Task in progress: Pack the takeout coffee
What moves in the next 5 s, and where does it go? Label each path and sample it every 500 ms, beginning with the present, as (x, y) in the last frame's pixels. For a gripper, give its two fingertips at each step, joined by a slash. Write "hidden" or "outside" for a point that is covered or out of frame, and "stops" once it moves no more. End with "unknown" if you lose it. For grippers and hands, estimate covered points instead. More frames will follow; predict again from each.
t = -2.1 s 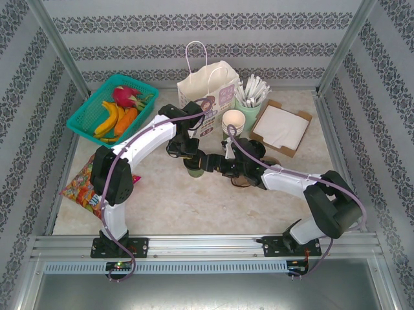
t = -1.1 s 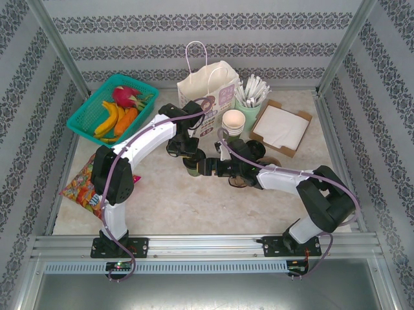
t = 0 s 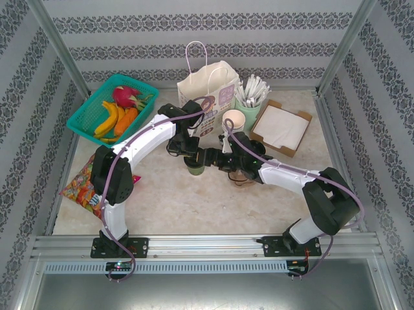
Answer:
green coffee cup with black lid: (195, 161) (196, 162) (197, 163) (198, 163) (198, 163) (198, 163) (197, 163) (197, 164) (197, 165) (209, 161) (229, 154)
robot's left gripper: (188, 156)/(188, 156) (188, 156)/(189, 156) (189, 157)/(191, 157) (189, 156)/(193, 157) (188, 152)/(194, 152) (155, 158)/(173, 155) (157, 161)/(179, 157) stops
robot's right gripper: (198, 158)/(212, 163) (199, 154)/(210, 160) (198, 154)/(208, 159) (199, 154)/(209, 159) (199, 154)/(209, 158) (194, 155)/(211, 161) (189, 153)/(207, 157) (187, 158)/(206, 161) (186, 160)/(206, 161) (191, 160)/(209, 161) (217, 149)/(235, 153)

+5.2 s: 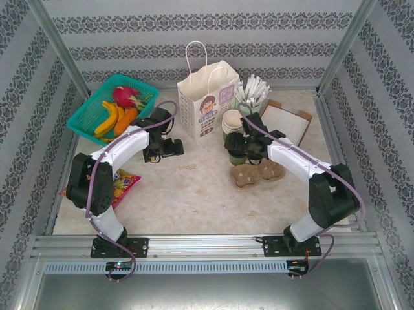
green coffee cup with black lid: (237, 152) (258, 140) (257, 127) stops
white printed paper bag: (206, 101) (206, 101) (206, 101) (206, 101) (206, 101) (206, 101) (206, 101) (205, 101) (199, 106) (185, 129) (184, 145)
cardboard tray of white napkins: (281, 128) (282, 127) (290, 121) stops
robot's left gripper: (156, 159)/(178, 154) (156, 158)/(178, 154) (155, 156)/(178, 152) (155, 153)/(178, 149) (158, 145)/(181, 141) (167, 106)/(189, 94) (182, 109)/(196, 99) (187, 104)/(191, 101) (177, 101)/(179, 101) (157, 129)/(158, 128) (154, 149)/(156, 148)
robot's right gripper: (230, 144)/(248, 149) (253, 129)/(269, 138) (253, 115)/(268, 125) (252, 115)/(269, 125) (253, 114)/(270, 124) (261, 118)/(280, 129) (264, 133)/(285, 143) (264, 136)/(285, 145) (263, 136)/(284, 146) (270, 139)/(290, 151) (269, 140)/(290, 151)

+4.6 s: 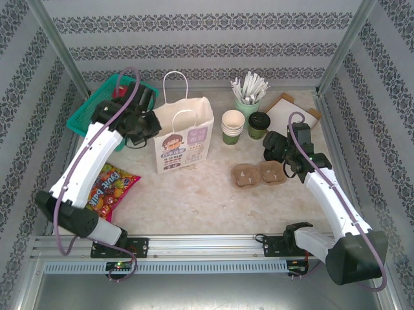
white printed paper bag: (182, 134) (185, 148) (190, 150) stops
brown pulp cup carrier: (259, 174) (259, 174) (259, 174) (259, 174) (259, 174) (259, 174) (258, 173) (254, 154) (249, 130) (237, 109) (198, 111)
robot's left gripper: (153, 133)/(154, 132) (157, 151)/(159, 150) (168, 155)/(170, 154) (164, 155)/(174, 154) (156, 146)/(177, 146) (137, 133)/(162, 131) (136, 130)/(161, 127) (143, 118)/(167, 117) (162, 109)/(178, 114) (177, 106)/(178, 107) (179, 107)/(180, 107)
robot's right gripper: (270, 139)/(291, 151) (269, 140)/(289, 151) (269, 137)/(289, 149) (260, 154)/(281, 161) (248, 173)/(270, 174) (249, 176)/(265, 175) (255, 175)/(261, 174) (259, 163)/(262, 162) (259, 133)/(263, 134) (245, 107)/(249, 108) (203, 108)/(206, 110)

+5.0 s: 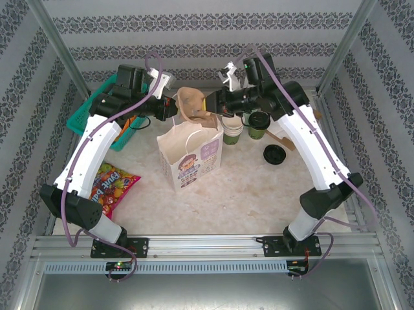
white printed paper bag: (191, 150) (192, 151) (193, 150) (205, 150) (206, 150) stops
brown pulp cup carrier: (198, 111) (192, 117) (197, 129) (211, 143) (210, 147) (210, 149) (208, 151) stops
robot's left gripper: (179, 107)/(180, 107) (179, 106)/(180, 106) (182, 104)/(183, 104) (188, 107)/(188, 107) (190, 106)/(191, 106) (192, 101)/(192, 101) (190, 99)/(190, 99) (190, 101)/(191, 100) (171, 113)/(185, 120) (190, 138)/(198, 163) (223, 155)/(225, 182)
robot's right gripper: (203, 109)/(206, 110) (196, 115)/(199, 116) (202, 126)/(206, 127) (214, 141)/(219, 141) (212, 145)/(217, 144) (212, 148)/(217, 147) (210, 148)/(215, 146) (211, 153)/(215, 151) stops

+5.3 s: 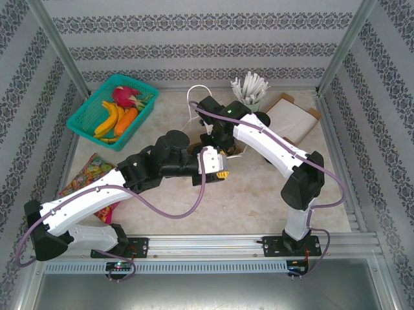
brown pulp cup carrier: (210, 153) (211, 154) hidden hidden (208, 159) (208, 159) (208, 161) hidden hidden (208, 163) (207, 165)
robot's left gripper: (227, 160)/(229, 173) (228, 162)/(228, 163) (228, 159)/(228, 160) (215, 138)/(222, 155) (160, 87)/(176, 89) (181, 90)/(191, 91) (187, 93)/(187, 93) (186, 94)/(186, 94) stops
robot's right gripper: (210, 152)/(215, 151) (210, 154)/(214, 153) (210, 155)/(215, 154) (209, 158)/(213, 157) (208, 158)/(212, 157) (207, 159)/(212, 158) (207, 161)/(211, 160) (202, 163)/(218, 160) (198, 160)/(218, 154) (201, 163)/(210, 159) (208, 165)/(211, 164)

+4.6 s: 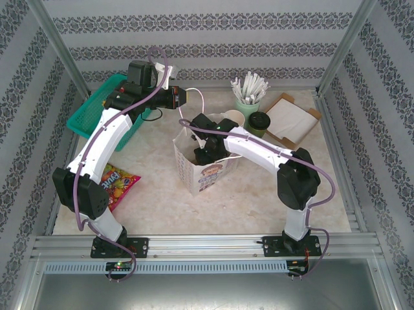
white printed paper bag: (205, 154) (205, 154) (205, 154) (204, 154) (203, 154) (205, 155) (209, 160) (213, 164) (210, 162) (207, 161) (205, 161)
robot's left gripper: (187, 97)/(188, 97) (187, 96)/(187, 96) (187, 96)/(188, 96) (187, 97)/(188, 97) (188, 98)/(188, 99) (188, 100)/(188, 100) (189, 101)/(189, 101) (192, 104)/(193, 104) stops
robot's right gripper: (203, 163)/(209, 161) (209, 166)/(211, 165) (212, 168)/(215, 167) (210, 169)/(214, 167) (205, 165)/(214, 161) (194, 148)/(211, 141) (192, 137)/(214, 128) (193, 116)/(215, 106) (195, 115)/(218, 101) (215, 101)/(239, 92) (217, 123)/(234, 108)

